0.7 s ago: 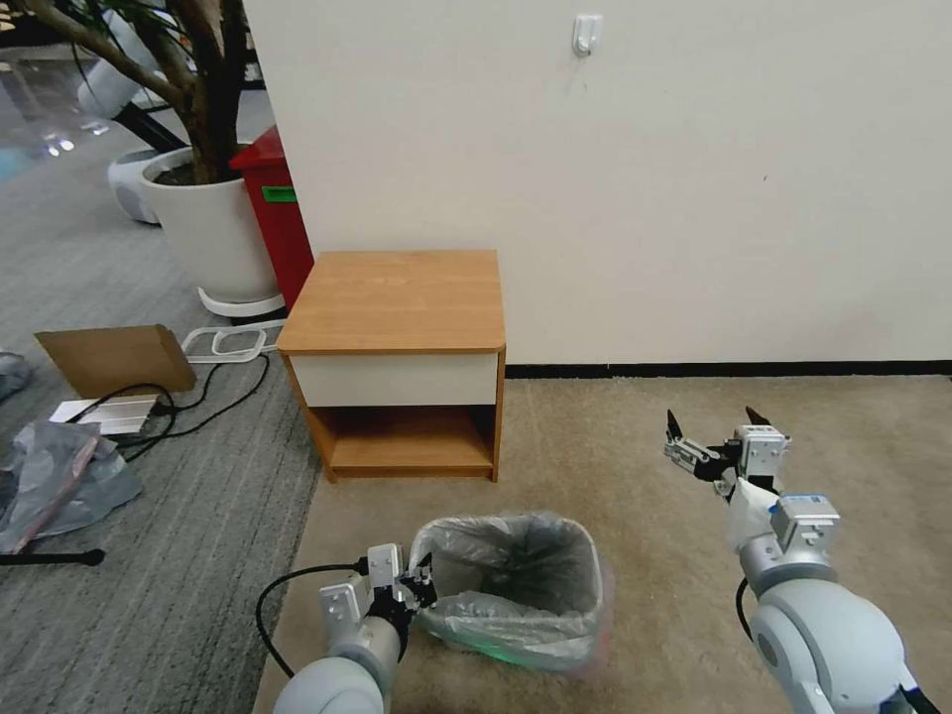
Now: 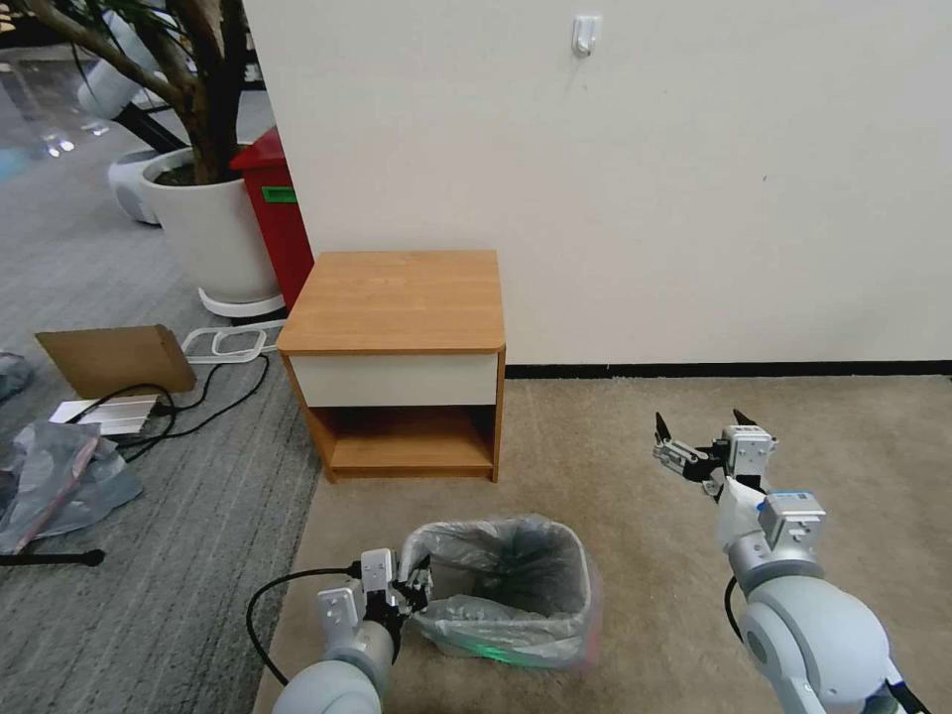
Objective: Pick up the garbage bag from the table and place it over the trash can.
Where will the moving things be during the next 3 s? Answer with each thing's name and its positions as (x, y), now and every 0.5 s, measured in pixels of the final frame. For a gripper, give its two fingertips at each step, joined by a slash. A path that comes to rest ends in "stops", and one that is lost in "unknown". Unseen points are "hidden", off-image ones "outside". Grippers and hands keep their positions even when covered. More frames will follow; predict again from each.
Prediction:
robot's left gripper: (405, 565)/(431, 560) (377, 561)/(433, 552) (332, 523)/(397, 515) (233, 471)/(314, 479) (231, 479)/(314, 487) stops
robot's right gripper: (735, 413)/(658, 416) (723, 415)/(649, 416) (701, 428)/(630, 424) (735, 472)/(659, 463) stops

